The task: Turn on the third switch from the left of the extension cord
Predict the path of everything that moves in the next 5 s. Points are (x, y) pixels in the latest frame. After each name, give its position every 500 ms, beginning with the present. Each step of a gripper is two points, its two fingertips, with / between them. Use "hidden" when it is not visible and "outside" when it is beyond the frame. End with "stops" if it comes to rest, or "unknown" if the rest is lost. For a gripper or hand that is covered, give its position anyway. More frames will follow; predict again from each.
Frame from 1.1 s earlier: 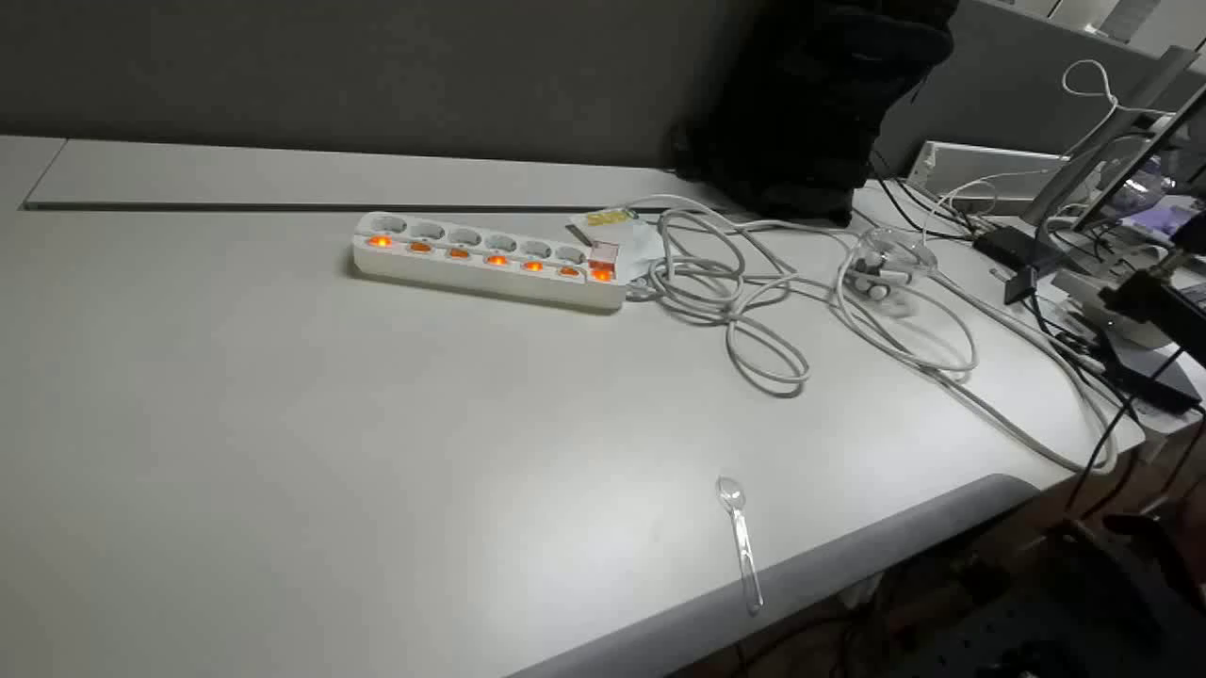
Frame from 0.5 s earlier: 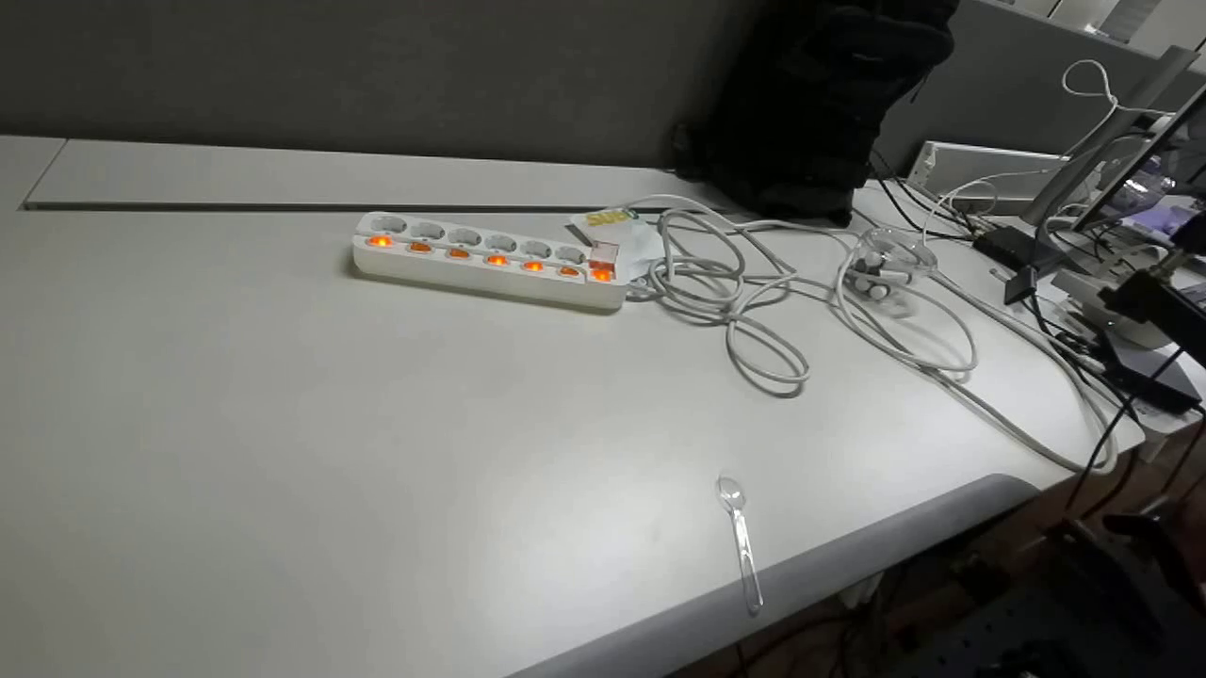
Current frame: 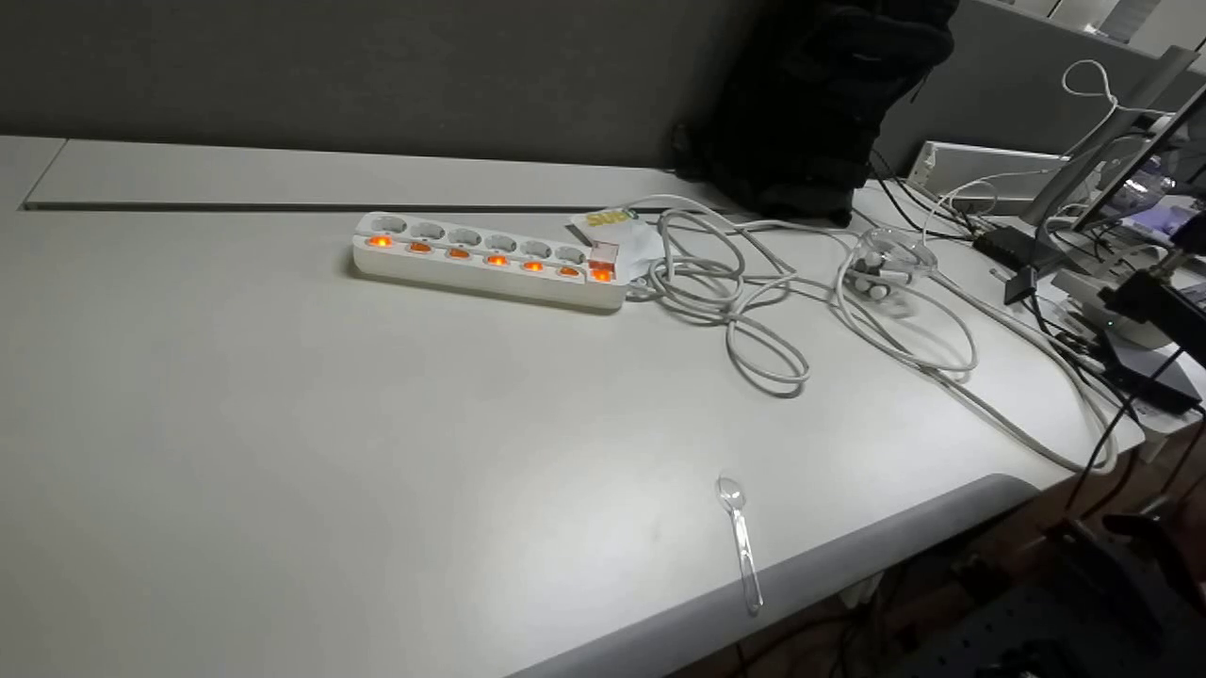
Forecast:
gripper: outside outside (762, 12)/outside (619, 98)/(612, 97) (514, 148)/(513, 148) (524, 146)/(523, 146) (527, 178)/(526, 178) (500, 211)/(499, 211) (462, 241)/(462, 241) (459, 251)/(459, 251) (460, 254)/(459, 254)

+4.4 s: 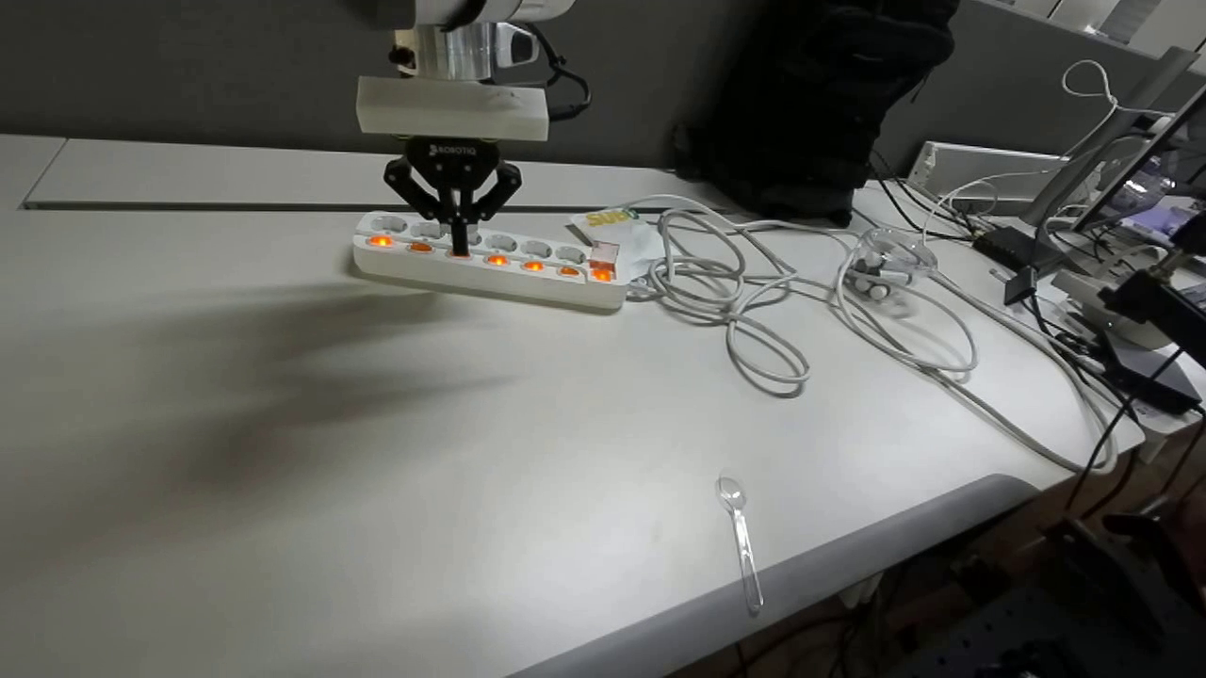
gripper: (460, 253)/(459, 253) (460, 252)/(459, 252) (460, 259)/(459, 259) (461, 258)/(460, 258) (468, 260)/(467, 260) (473, 261)/(472, 261) (440, 247)/(440, 247) (422, 208)/(422, 208) (447, 230)/(446, 230) (441, 244)/(440, 244) (437, 248)/(436, 248)

